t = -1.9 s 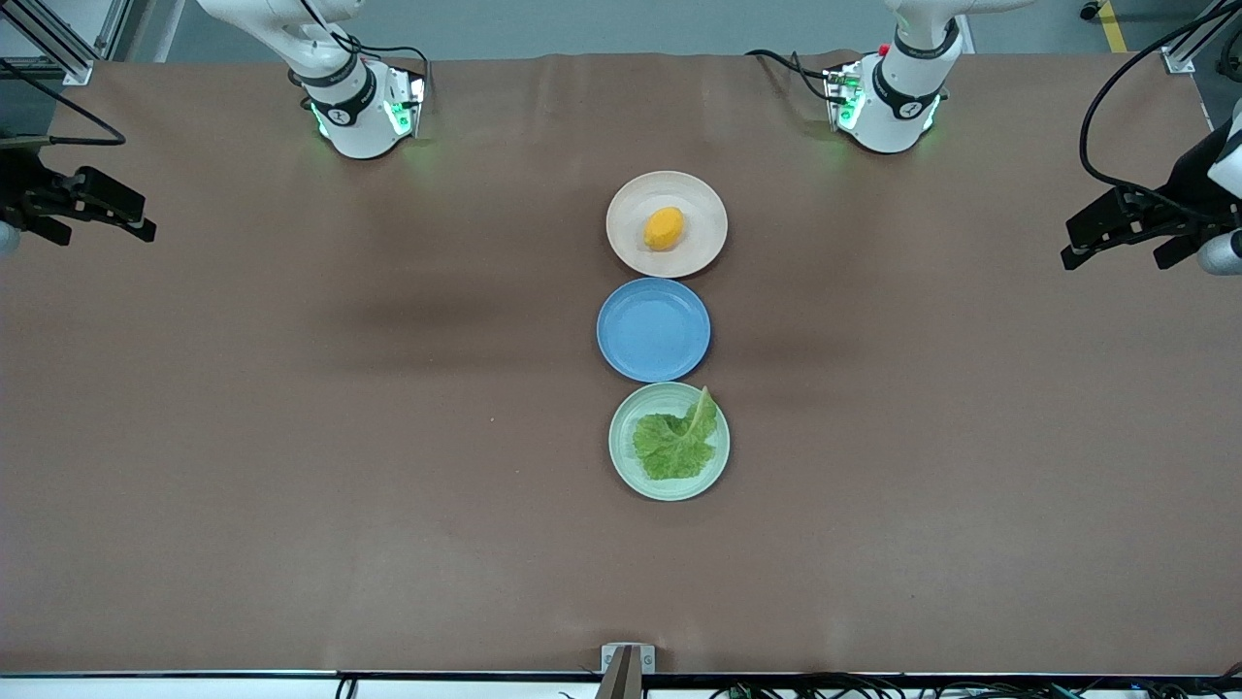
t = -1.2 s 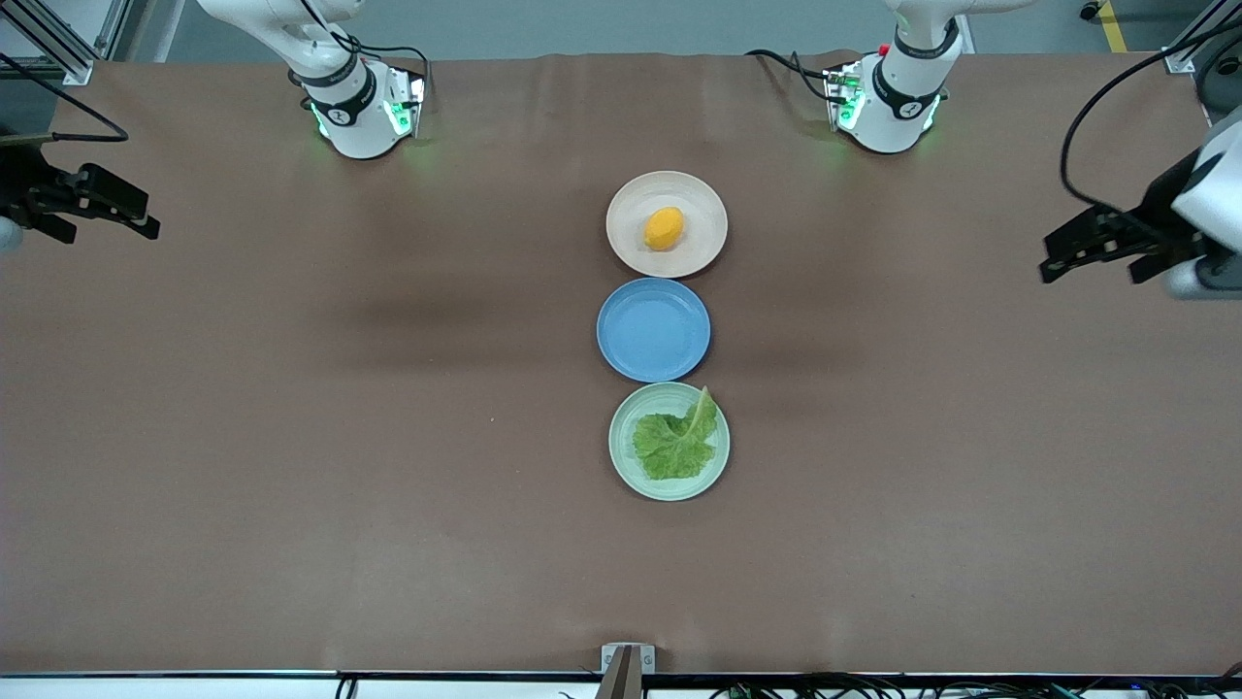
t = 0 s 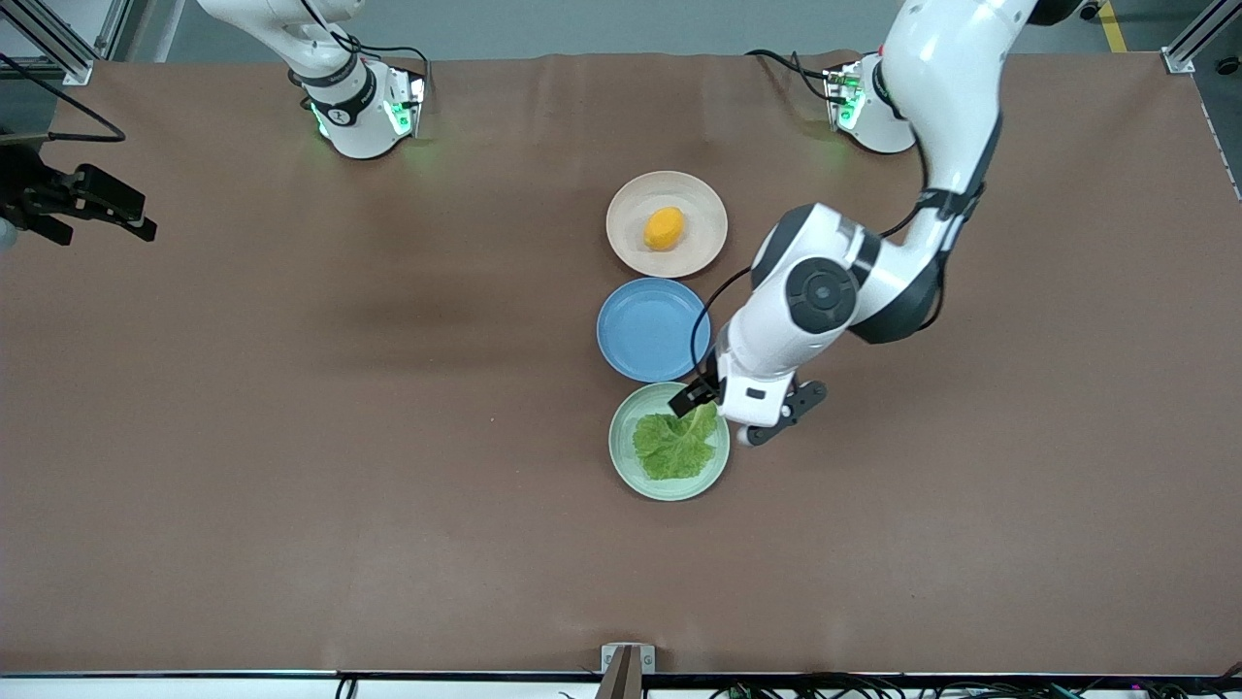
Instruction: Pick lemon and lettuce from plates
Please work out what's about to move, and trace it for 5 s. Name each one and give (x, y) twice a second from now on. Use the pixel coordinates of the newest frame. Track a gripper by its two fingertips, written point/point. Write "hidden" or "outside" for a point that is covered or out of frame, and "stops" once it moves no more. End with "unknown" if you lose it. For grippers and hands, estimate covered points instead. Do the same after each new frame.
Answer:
green lettuce leaf: (675, 441) (675, 441) (675, 441) (675, 441) (675, 441) (675, 441) (675, 441) (675, 441) (690, 424) (792, 401) (840, 378)
robot's left gripper: (681, 407)/(727, 376) (660, 444)/(694, 407) (644, 444)/(677, 411) (640, 441)/(672, 411) (643, 441)/(671, 413) (650, 438)/(668, 420) (657, 432)/(662, 427) (658, 431)/(660, 429) (675, 411)/(677, 409) (771, 388)/(774, 386) (825, 363)/(827, 362)
robot's right gripper: (74, 238)/(152, 234) (69, 237)/(147, 233) (80, 259)/(155, 257) (120, 295)/(188, 297) (203, 272)/(266, 289) (334, 223)/(391, 247) (474, 199)/(521, 226) (563, 200)/(605, 228) (615, 216)/(654, 242) (636, 220)/(673, 246) (641, 218)/(677, 243)

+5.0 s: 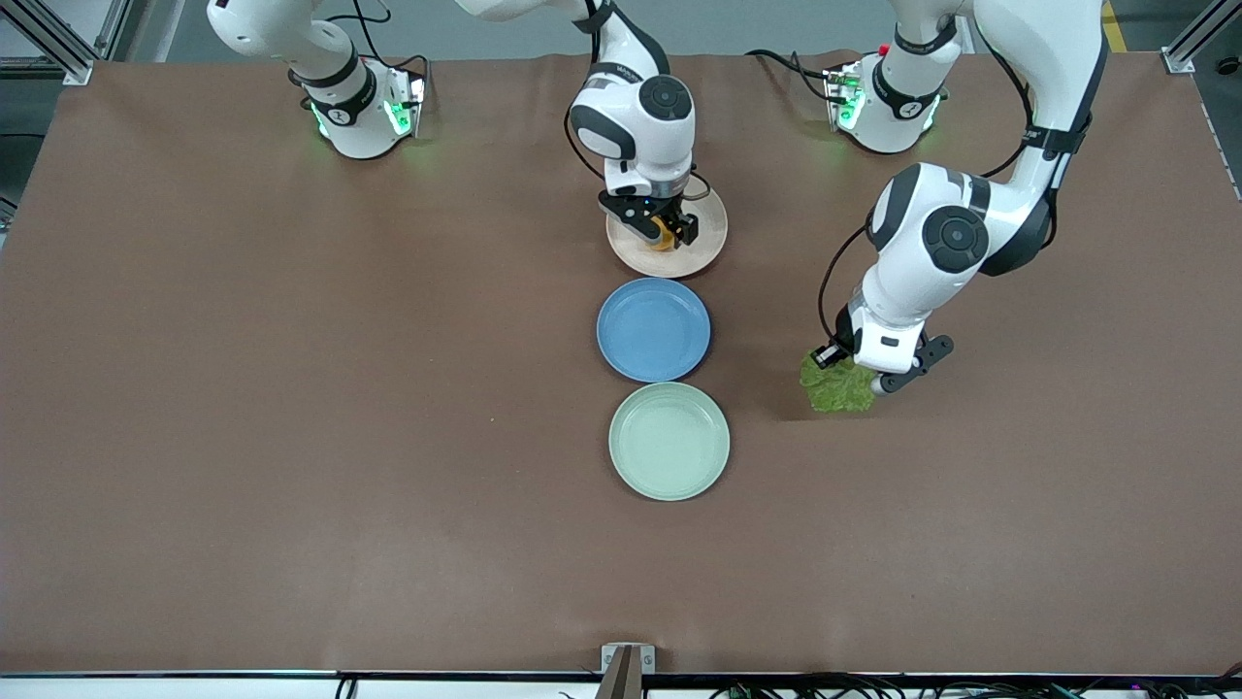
yellow lemon: (664, 227) (664, 227) (664, 227) (659, 236) (612, 259) (505, 302) (360, 336) (318, 342) (325, 345) (337, 348) (343, 349)
green lettuce leaf: (842, 377) (862, 369) (875, 369) stops
robot's left gripper: (826, 363)/(828, 361) (847, 354)/(850, 353) (862, 356)/(864, 355) (859, 358)/(861, 357) (857, 359)/(859, 358) (855, 368)/(872, 360) (865, 358)/(914, 346) (917, 313)/(977, 309) (956, 283)/(1024, 280) (993, 274)/(1066, 271) (1007, 296)/(1082, 293)
robot's right gripper: (641, 217)/(677, 243) (645, 213)/(678, 237) (646, 220)/(678, 242) (655, 228)/(679, 245) (626, 244)/(654, 261) (491, 297)/(524, 310) (337, 332)/(372, 338) (304, 338)/(338, 338) (312, 348)/(345, 348) (325, 351)/(357, 351) (328, 351)/(360, 350)

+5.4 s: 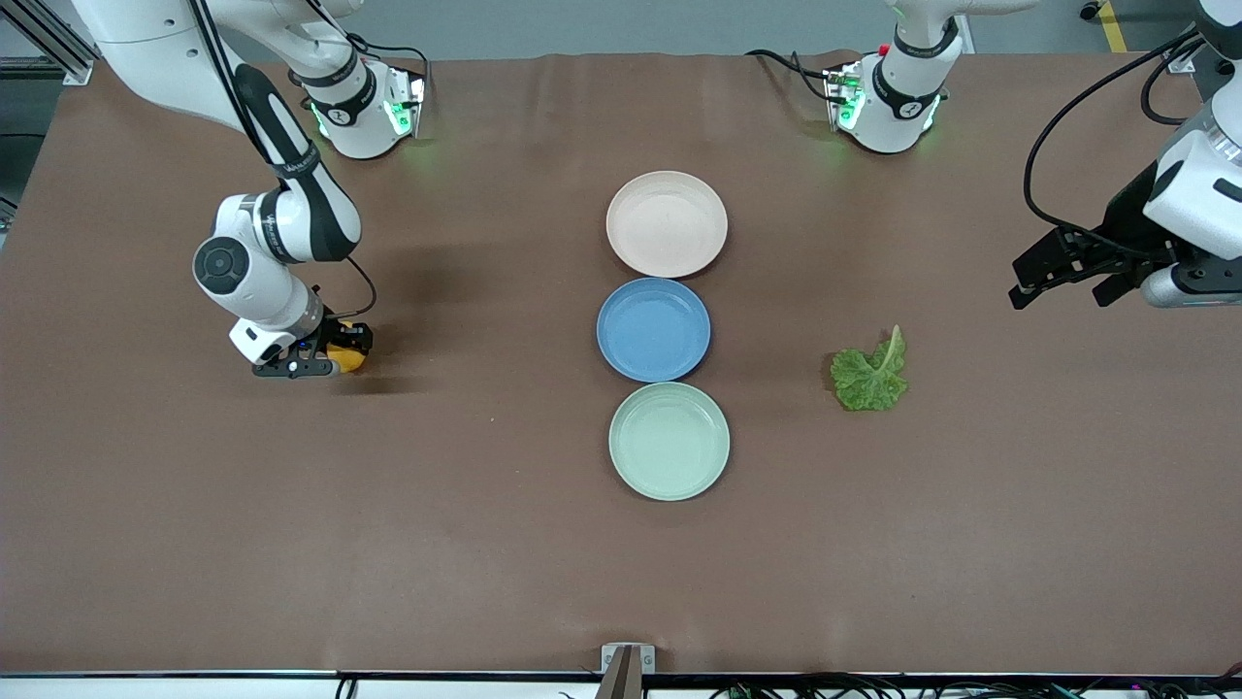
robot's left gripper: (1017, 303)/(1094, 300) (1018, 301)/(1095, 299) (1019, 301)/(1096, 298) (1025, 300)/(1104, 298) (1051, 298)/(1131, 295) stops
robot's right gripper: (330, 351)/(362, 350) (334, 351)/(366, 349) (335, 351)/(367, 350) (301, 349)/(353, 347) (229, 338)/(288, 338) (144, 319)/(213, 319) (115, 336)/(186, 338) (111, 323)/(184, 324) (101, 300)/(174, 301) (99, 277)/(175, 276) (95, 269)/(171, 269)

